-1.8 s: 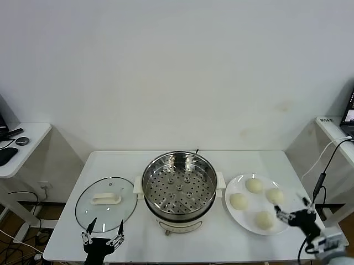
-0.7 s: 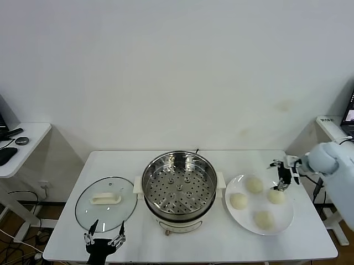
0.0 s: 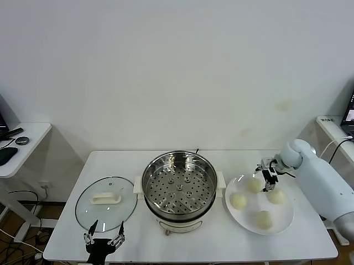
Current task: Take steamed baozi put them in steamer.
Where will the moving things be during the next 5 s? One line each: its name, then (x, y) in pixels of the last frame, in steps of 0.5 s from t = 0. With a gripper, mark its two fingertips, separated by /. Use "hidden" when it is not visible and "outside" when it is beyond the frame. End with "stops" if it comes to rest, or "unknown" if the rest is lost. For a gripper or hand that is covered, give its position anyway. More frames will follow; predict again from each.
white baozi: (254, 185) (254, 185) (254, 184) (249, 175) (223, 151) (189, 143) (178, 158) (176, 166) (175, 167) stops
robot's left gripper: (98, 220)/(123, 221) (98, 220)/(123, 221) (98, 220)/(122, 221) (99, 219)/(123, 220) (95, 215)/(120, 215) (93, 213)/(119, 213) (96, 212)/(121, 212) (97, 212)/(122, 211) (98, 212)/(123, 211) (97, 210)/(122, 209) (94, 210)/(119, 209)
robot's right gripper: (255, 174)/(260, 192) (253, 177)/(258, 194) (251, 178)/(256, 192) (251, 175)/(253, 184) (213, 140)/(218, 149) (178, 142)/(188, 147) (174, 160)/(185, 162) (170, 168)/(181, 169) (167, 165)/(186, 169) (175, 143)/(193, 155) (231, 152)/(241, 171)

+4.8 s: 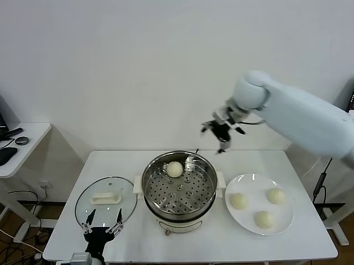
white baozi: (238, 201) (238, 201) (238, 201) (238, 201) (238, 201) (239, 201) (242, 196) (228, 182) (201, 165) (177, 176) (163, 186)
robot's right gripper: (209, 139)/(221, 158) (247, 174)/(254, 193) (243, 189)/(249, 208) (235, 191)/(239, 209) (234, 191)/(238, 210) (237, 194)/(240, 209) (242, 193)/(244, 204) (235, 170)/(237, 181) (198, 159)/(201, 171) (172, 174)/(174, 185) (159, 184)/(161, 195)

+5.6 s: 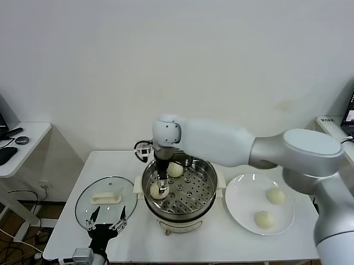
white baozi: (264, 220) (264, 220) (264, 220) (264, 220) (264, 220) (264, 220) (264, 220) (261, 209) (253, 182) (214, 161) (193, 179)
robot's left gripper: (100, 206)/(124, 206) (96, 209)/(121, 209) (93, 217)/(118, 216) (93, 219)/(117, 218) (93, 220)/(117, 219) (94, 221)/(118, 219) (95, 220)/(119, 219) (97, 219)/(120, 218) (97, 215)/(121, 213) (94, 211)/(118, 210) (94, 209)/(118, 208)
robot's right gripper: (158, 175)/(161, 194) (208, 146)/(213, 165) (257, 179)/(267, 199) (266, 202)/(278, 222) (263, 208)/(274, 227) (261, 210)/(271, 229) (260, 211)/(269, 229) (262, 213)/(268, 226) (253, 179)/(259, 192) (205, 156)/(215, 169) (180, 179)/(195, 184)

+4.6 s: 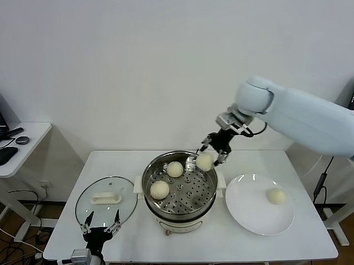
white baozi: (205, 161) (190, 183) (180, 199) (178, 204) stops
robot's right gripper: (198, 159)/(209, 170) (177, 185)/(193, 188) (170, 203)/(186, 202) (167, 206)/(188, 203) (171, 173)/(195, 180) (234, 146)/(245, 166) (266, 167)/(274, 185) (274, 181)/(282, 199) (273, 186)/(280, 204) (273, 187)/(280, 204) (273, 189)/(278, 205)

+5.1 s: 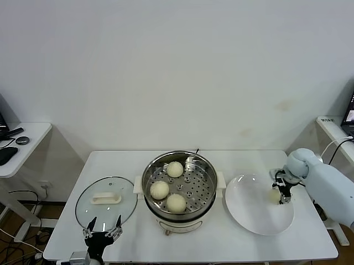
white baozi: (275, 196) (275, 193) (235, 164) (201, 165) (195, 176) (195, 180) (196, 182) stops
robot's left gripper: (96, 217)/(120, 215) (97, 215)/(121, 214) (95, 208)/(119, 207) (94, 207)/(118, 206) (93, 206)/(117, 205) (93, 205)/(117, 204) (89, 206)/(113, 204) (83, 202)/(108, 200) (68, 189)/(95, 192) (83, 181)/(93, 194) (96, 185)/(101, 197)
robot's right gripper: (273, 190)/(278, 205) (273, 189)/(276, 200) (236, 157)/(239, 168) (199, 160)/(202, 172) (193, 173)/(195, 185) (194, 172)/(198, 189) (190, 153)/(191, 173) (204, 112)/(190, 127) (259, 145)/(240, 146) (282, 174)/(261, 172) (286, 183)/(265, 179)

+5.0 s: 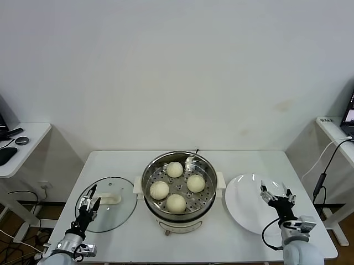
glass lid with white handle: (106, 204) (106, 203) (106, 203) (106, 203) (106, 203) (103, 202) (96, 195) (85, 188) (120, 177) (171, 177) (186, 181)
robot's left gripper: (96, 185)/(101, 197) (98, 185)/(101, 198) (98, 185)/(101, 198) (99, 179)/(103, 192) (98, 176)/(102, 188) (98, 181)/(100, 186) (87, 177)/(88, 179) (69, 169)/(71, 171) (99, 156)/(101, 157) (160, 154)/(161, 156) (175, 157)/(175, 159)
robot's right gripper: (286, 183)/(265, 179) (286, 187)/(265, 182) (286, 188)/(266, 184) (288, 191)/(267, 186) (287, 193)/(266, 188) (285, 194)/(264, 190) (279, 195)/(258, 193) (282, 196)/(261, 193) (285, 197)/(264, 194) (288, 201)/(267, 197) (287, 201)/(266, 197)

